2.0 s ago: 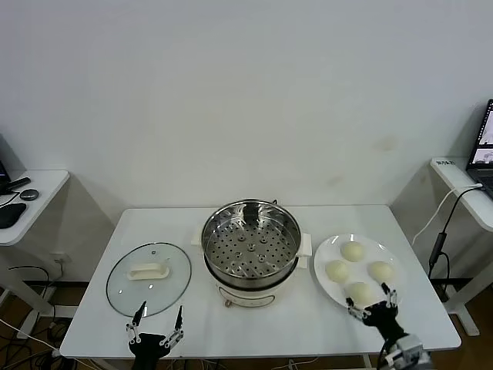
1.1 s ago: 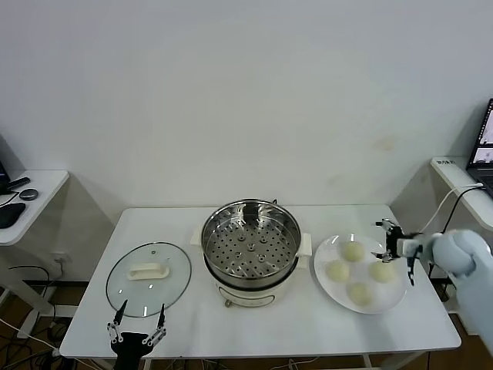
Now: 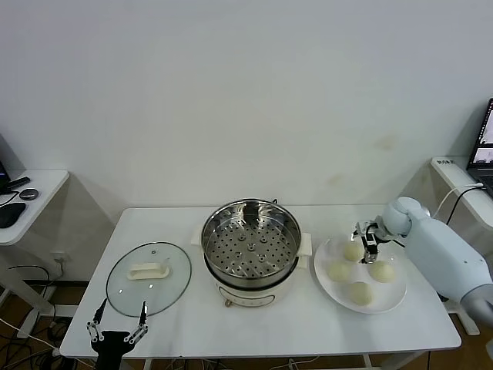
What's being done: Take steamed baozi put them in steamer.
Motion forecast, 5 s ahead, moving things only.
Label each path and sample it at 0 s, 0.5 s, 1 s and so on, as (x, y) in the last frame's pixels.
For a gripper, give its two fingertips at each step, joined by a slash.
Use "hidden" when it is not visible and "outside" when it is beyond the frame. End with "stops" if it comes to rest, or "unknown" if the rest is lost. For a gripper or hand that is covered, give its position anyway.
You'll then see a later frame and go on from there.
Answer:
white round baozi: (353, 251) (353, 251) (352, 249) (344, 237) (308, 230) (273, 222) (250, 218) (248, 223) stops
robot's left gripper: (107, 299)/(144, 302) (102, 297)/(140, 300) (100, 297)/(139, 299) (102, 295)/(141, 299) (98, 290)/(138, 293) (90, 286)/(131, 288) (87, 286)/(128, 288) (85, 286)/(126, 287) (84, 285)/(126, 287) (87, 280)/(129, 282) (83, 278)/(124, 281)
robot's right gripper: (353, 238)/(358, 262) (351, 240)/(356, 260) (352, 242)/(356, 256) (342, 215)/(346, 230) (281, 185)/(292, 201) (246, 209)/(262, 218) (243, 217)/(260, 221) (236, 219)/(261, 225) (249, 198)/(274, 213) (322, 209)/(337, 236) (346, 240)/(356, 267)

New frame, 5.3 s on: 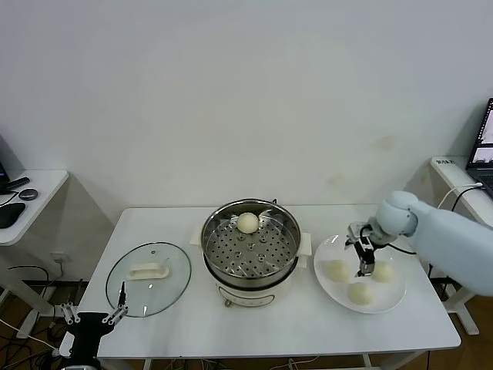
white round baozi: (337, 271) (337, 271) (337, 271) (340, 261) (321, 223) (274, 212) (236, 229) (226, 239) stops
robot's left gripper: (80, 280)/(122, 282) (77, 280)/(119, 282) (75, 280)/(118, 282) (75, 278)/(118, 280) (79, 270)/(121, 273) (74, 267)/(117, 270) (69, 266)/(113, 268) (64, 265)/(108, 267) (65, 264)/(110, 266) (74, 264)/(118, 267) (76, 268)/(120, 271)
robot's right gripper: (344, 252)/(353, 278) (335, 256)/(343, 281) (334, 261)/(340, 280) (337, 257)/(341, 269) (325, 208)/(329, 222) (265, 204)/(269, 219) (231, 224)/(233, 239) (224, 233)/(225, 249) (243, 213)/(247, 240) (324, 222)/(337, 251) (366, 261)/(380, 290)

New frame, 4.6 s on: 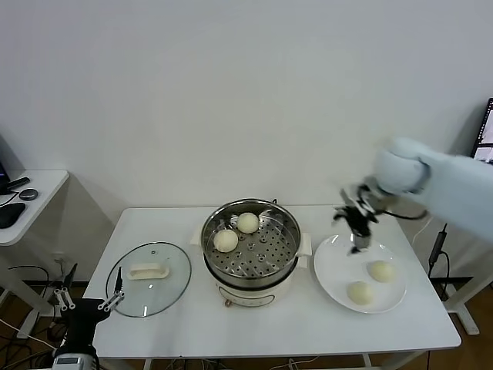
white round baozi: (360, 293) (360, 293) (360, 293) (357, 287) (344, 260) (331, 233) (293, 218) (250, 247) (252, 257) (252, 260) (249, 261)
robot's left gripper: (75, 264)/(118, 267) (75, 268)/(119, 272) (70, 272)/(115, 275) (67, 274)/(112, 276) (66, 273)/(111, 275) (68, 267)/(113, 269) (66, 264)/(111, 267) (60, 267)/(105, 268) stops
robot's right gripper: (338, 230)/(352, 259) (368, 266)/(382, 294) (365, 276)/(376, 304) (356, 277)/(366, 304) (361, 284)/(366, 298) (352, 240)/(358, 254) (285, 212)/(297, 225) (243, 243)/(261, 251) (245, 255)/(263, 259) (243, 260)/(262, 262) (239, 258)/(266, 262)

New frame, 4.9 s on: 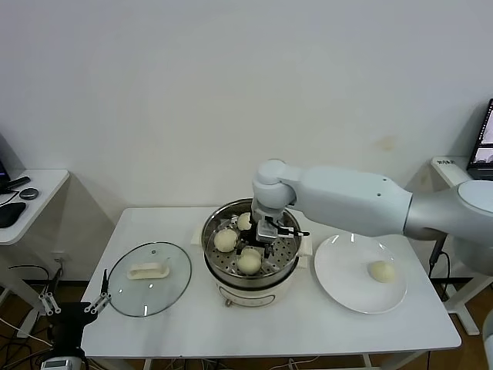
white round baozi: (381, 271) (381, 271) (381, 271) (381, 271) (381, 271) (381, 270) (380, 262) (355, 245) (298, 226) (274, 226) (273, 237)
robot's left gripper: (58, 269)/(104, 270) (62, 266)/(107, 267) (73, 262)/(116, 265) (73, 265)/(116, 268) (71, 267)/(114, 270) (68, 268)/(112, 271) (66, 268)/(110, 270) (69, 263)/(112, 266) (71, 260)/(114, 263) (62, 260)/(107, 262) (60, 257)/(105, 259)
robot's right gripper: (239, 260)/(263, 263) (257, 224)/(287, 236) (337, 209)/(355, 234) (382, 240)/(393, 266) (384, 257)/(394, 282) (377, 258)/(385, 282) (380, 261)/(384, 275) (356, 223)/(360, 238) (291, 203)/(294, 221) (270, 225)/(272, 241) (273, 232)/(274, 248)

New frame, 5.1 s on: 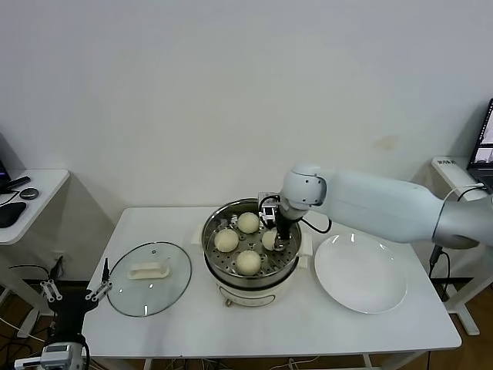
glass lid with white handle: (149, 279) (149, 279) (149, 279) (149, 279) (149, 279) (149, 279) (149, 279) (149, 279) (149, 279) (147, 275) (136, 266)
robot's left gripper: (60, 257)/(105, 258) (57, 256)/(102, 258) (58, 254)/(104, 256) (70, 256)/(115, 259) (79, 267)/(122, 272) (113, 270)/(137, 286) (137, 262)/(144, 280) (140, 252)/(143, 270) (143, 247)/(145, 263) (145, 251)/(146, 257) (132, 243)/(133, 245)
robot's right gripper: (273, 233)/(274, 248) (272, 215)/(274, 242) (271, 193)/(267, 223) (290, 179)/(271, 206) (361, 219)/(328, 235) (417, 259)/(380, 264) (431, 274)/(392, 277) (432, 278)/(393, 282) (426, 279)/(388, 283) (418, 280)/(380, 284) (407, 278)/(370, 284)

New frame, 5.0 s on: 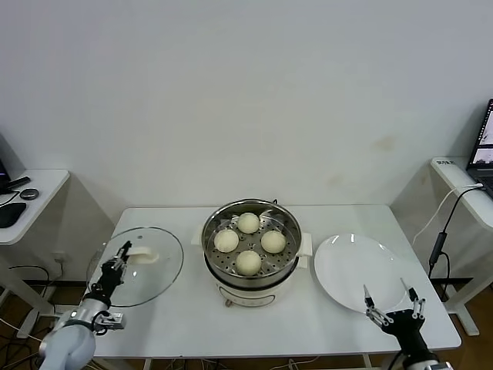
glass lid with white handle: (136, 266) (151, 239) (192, 226) (240, 232) (253, 237) stops
robot's left gripper: (132, 243)/(133, 245) (124, 210)/(126, 213) (179, 196)/(180, 198) (236, 202)/(236, 204) (249, 209)/(249, 212) (248, 209)/(248, 212) (248, 211)/(248, 214) (249, 207)/(250, 217) (232, 222)/(253, 246) (172, 277)/(210, 288) (128, 312)/(167, 314)
robot's right gripper: (407, 278)/(370, 284) (390, 279)/(356, 286) (375, 281)/(342, 289) (373, 282)/(341, 290) (371, 282)/(339, 290) (371, 283)/(339, 291) (371, 283)/(338, 291) (369, 283)/(337, 291) (369, 285)/(337, 293) (360, 288)/(329, 298) (350, 295)/(320, 305)

